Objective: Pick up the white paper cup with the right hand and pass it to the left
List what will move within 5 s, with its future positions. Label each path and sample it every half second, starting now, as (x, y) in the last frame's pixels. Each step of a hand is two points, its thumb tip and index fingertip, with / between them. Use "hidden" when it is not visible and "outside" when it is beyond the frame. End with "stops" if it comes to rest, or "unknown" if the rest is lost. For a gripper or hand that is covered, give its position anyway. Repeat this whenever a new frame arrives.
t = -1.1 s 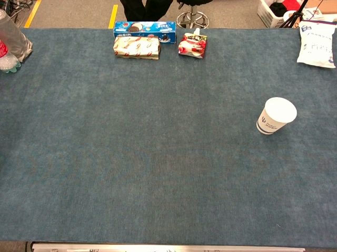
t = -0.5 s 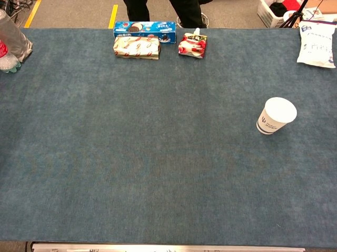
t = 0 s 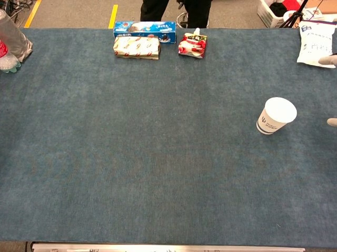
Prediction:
white paper cup: (276, 115) (276, 115) (276, 115) (276, 115) (278, 116) (280, 116) (280, 115) (271, 100) (252, 84) (228, 83) (201, 93)
left robot hand: outside outside outside outside outside outside outside outside (80, 120)/(83, 81) (128, 126)/(131, 84) (153, 129)/(154, 79)
right robot hand: (328, 122)/(320, 61) (292, 123)/(276, 71) (286, 132)/(268, 84) (278, 134)/(262, 92) (276, 132)/(262, 98) (279, 130)/(269, 101) (277, 128)/(272, 103) (269, 114)/(266, 86) (251, 100)/(249, 69) (228, 100)/(224, 68) (203, 109)/(196, 78)

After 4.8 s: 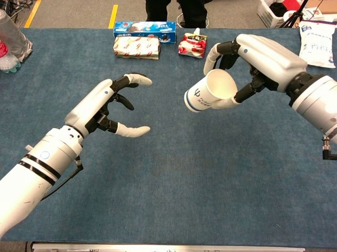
white paper cup: (211, 90) (187, 99) (170, 104) (164, 106) (159, 106) (159, 106) (157, 106) (156, 109) stops
left robot hand: (149, 129)/(151, 83) (160, 129)/(158, 74) (165, 130)/(165, 75) (168, 132)/(165, 80) (169, 134)/(164, 87) (168, 136)/(163, 93) (168, 132)/(160, 96) (168, 134)/(160, 101) (168, 131)/(159, 100) (168, 129)/(157, 100) (167, 129)/(156, 100)
right robot hand: (212, 106)/(206, 74) (189, 113)/(182, 83) (172, 119)/(164, 88) (165, 122)/(157, 91) (161, 122)/(152, 91) (161, 121)/(151, 90) (160, 121)/(150, 90) (160, 123)/(151, 92) stops

